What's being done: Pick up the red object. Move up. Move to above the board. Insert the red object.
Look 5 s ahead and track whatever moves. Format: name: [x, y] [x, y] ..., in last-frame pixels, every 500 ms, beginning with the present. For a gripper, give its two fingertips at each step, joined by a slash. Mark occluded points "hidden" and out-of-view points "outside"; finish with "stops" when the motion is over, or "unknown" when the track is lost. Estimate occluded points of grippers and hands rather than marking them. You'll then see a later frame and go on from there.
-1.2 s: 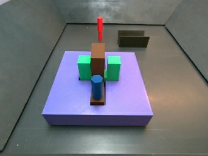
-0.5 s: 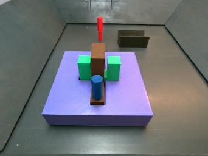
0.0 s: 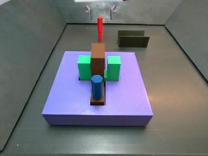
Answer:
red peg: [100, 28] [100, 28] [101, 28] [100, 28] [100, 26] [100, 18] [99, 4] hidden hidden hidden hidden
gripper: [111, 19]/[91, 19] [110, 24]/[91, 25] [105, 24]/[96, 24] [104, 24]/[95, 24] [104, 22]/[95, 22] [104, 16]/[95, 16] outside outside outside outside outside

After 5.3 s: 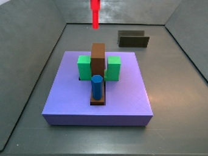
red peg: [95, 7] [93, 25] [100, 33] [98, 36] [98, 38] [97, 40] [98, 44] [98, 48] stops
gripper: outside [99, 22]/[85, 22] [107, 28]/[94, 28] [105, 32]/[91, 31] [105, 34]/[91, 34] [104, 35]/[91, 35] [104, 42]/[92, 41] [104, 44]/[92, 43] [104, 44]/[92, 43] [104, 45]/[91, 44] [107, 45]/[94, 44]

